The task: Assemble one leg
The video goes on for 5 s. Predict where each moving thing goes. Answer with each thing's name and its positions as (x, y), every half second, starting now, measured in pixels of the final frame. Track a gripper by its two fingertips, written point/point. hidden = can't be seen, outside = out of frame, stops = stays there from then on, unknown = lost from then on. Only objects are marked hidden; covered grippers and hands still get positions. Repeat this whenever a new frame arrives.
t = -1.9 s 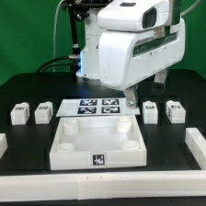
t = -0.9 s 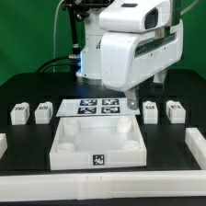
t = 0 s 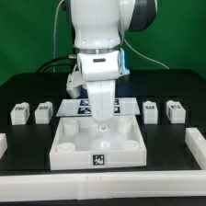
white square tabletop: (98, 142) (99, 144) (100, 145) (106, 146) (139, 151) (152, 154) stops
robot gripper: (103, 131)/(103, 112) (103, 130)/(103, 119) (103, 128)/(103, 124) (109, 129)/(109, 125) (137, 134)/(136, 130) (149, 137)/(148, 132) (150, 141)/(146, 128) (150, 144)/(144, 124) (155, 121)/(159, 100) (161, 103)/(180, 88) (165, 102)/(199, 95)

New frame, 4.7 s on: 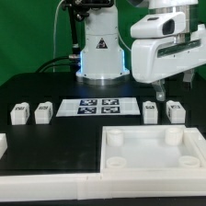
white table leg with tags: (176, 112) (176, 112) (176, 112) (176, 112) (176, 112) (178, 111) (180, 111) (181, 111) (180, 102) (182, 83) (188, 79)
robot gripper: (162, 100)/(187, 90) (168, 104)/(204, 98) (164, 104)/(204, 101) (166, 105)/(204, 103) (167, 110)/(203, 109) (169, 112)/(197, 111) (172, 113)/(191, 112) (173, 113)/(188, 113) (170, 104)/(186, 103) (172, 85)/(193, 83) (176, 79)/(199, 77)

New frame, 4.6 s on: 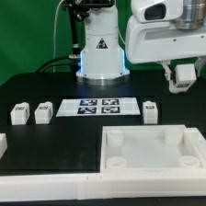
white table leg with tags: (183, 79) (189, 79) (195, 80) (196, 104) (195, 129) (193, 136) (191, 138) (189, 140) stops
robot gripper: (172, 80)/(194, 78) (177, 79)/(200, 76) (182, 78)/(204, 75) (185, 101)/(204, 98) (184, 125)/(204, 122) (181, 132)/(204, 129) (179, 135)/(203, 132) (174, 138)/(203, 134) (166, 139)/(204, 131) (168, 131)/(204, 124) (168, 129)/(204, 122)

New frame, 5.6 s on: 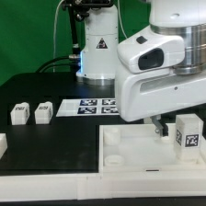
white square tabletop: (149, 152) (149, 152) (151, 152) (153, 154) stops
white table leg with tags: (188, 140) (188, 140) (189, 139) (191, 142) (192, 143) stops
robot gripper: (164, 136)/(204, 127) (167, 135)/(204, 127) (172, 130)/(204, 129) (180, 131)/(201, 138) (184, 129)/(201, 145) (176, 129)/(204, 145) (173, 134)/(204, 141) (175, 139)/(204, 140) (182, 136)/(202, 146) (179, 136)/(203, 147) (175, 137)/(204, 146)

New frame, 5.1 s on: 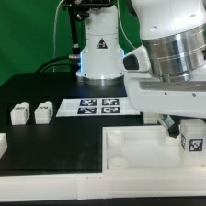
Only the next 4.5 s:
robot gripper: (174, 137)/(204, 146) (173, 144)/(204, 135) (180, 139)/(204, 141) (182, 136)/(202, 146) (182, 134)/(203, 150) (171, 135)/(204, 145) (164, 143)/(204, 138) (171, 144)/(204, 141) (177, 139)/(199, 147) (184, 137)/(194, 151)

